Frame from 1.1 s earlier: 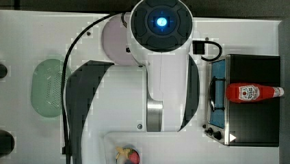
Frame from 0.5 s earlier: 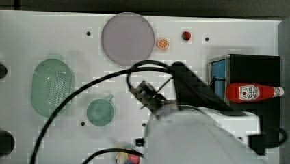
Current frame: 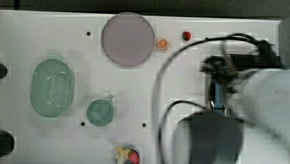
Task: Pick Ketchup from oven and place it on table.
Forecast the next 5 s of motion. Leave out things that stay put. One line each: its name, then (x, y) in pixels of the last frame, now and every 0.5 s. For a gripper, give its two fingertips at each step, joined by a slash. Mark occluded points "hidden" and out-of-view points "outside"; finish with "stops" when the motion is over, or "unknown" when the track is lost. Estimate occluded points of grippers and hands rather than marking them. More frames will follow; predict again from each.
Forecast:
red ketchup bottle: hidden (253, 93) (253, 92) (253, 92) (254, 92) (260, 90) hidden hidden hidden hidden hidden
gripper: (227, 100)/(209, 71) (267, 105)/(259, 79) (269, 105)/(266, 80) (253, 102)/(252, 80) (249, 100)/(249, 83) (255, 99)/(252, 82) (253, 83)/(242, 66) (181, 57)/(163, 47) (146, 78)/(131, 72) (150, 94)/(136, 88) (163, 101)/(151, 94)

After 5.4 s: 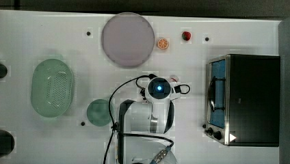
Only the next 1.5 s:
gripper: (164, 105)/(148, 96) (161, 87)/(143, 73) (185, 87)/(161, 61) (204, 92)/(182, 64)

